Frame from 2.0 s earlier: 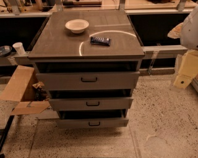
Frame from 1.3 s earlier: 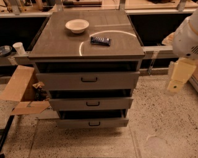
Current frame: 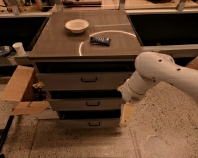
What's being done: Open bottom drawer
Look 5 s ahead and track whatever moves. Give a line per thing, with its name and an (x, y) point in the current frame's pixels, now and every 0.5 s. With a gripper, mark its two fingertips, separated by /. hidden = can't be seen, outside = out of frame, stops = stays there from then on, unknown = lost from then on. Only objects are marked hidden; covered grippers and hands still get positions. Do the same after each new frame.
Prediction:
robot gripper with yellow fingers: (118, 89)/(123, 127) (119, 96)/(125, 130) (120, 102)/(127, 134) (118, 111)/(126, 141) (117, 116)/(125, 144) (115, 117)/(123, 143) (113, 117)/(120, 141) (109, 115)/(116, 139) (108, 114)/(115, 138) stops

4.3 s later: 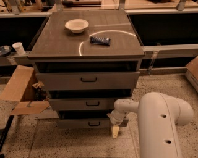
grey drawer with black handle: (93, 120) (93, 120) (93, 120) (93, 120) (93, 120) (92, 122) (92, 123) (92, 123) (92, 123) (92, 124) (92, 125)
robot gripper with yellow fingers: (107, 114)/(114, 138) (108, 114)/(114, 137) (108, 114)/(115, 136) (109, 114)/(115, 136) (110, 116)/(113, 134) (110, 121)/(112, 131) (110, 123)/(111, 130) (110, 124)/(111, 130) (110, 124)/(111, 131) (110, 123)/(113, 136) (110, 123)/(116, 146)

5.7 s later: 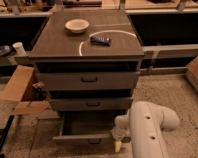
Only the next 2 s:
grey drawer with black handle: (92, 128) (92, 131) (92, 131) stops
robot gripper with yellow fingers: (110, 132)/(117, 152) (111, 138)/(115, 150) (112, 140)/(115, 148) (111, 138)/(117, 152) (111, 134)/(119, 157)

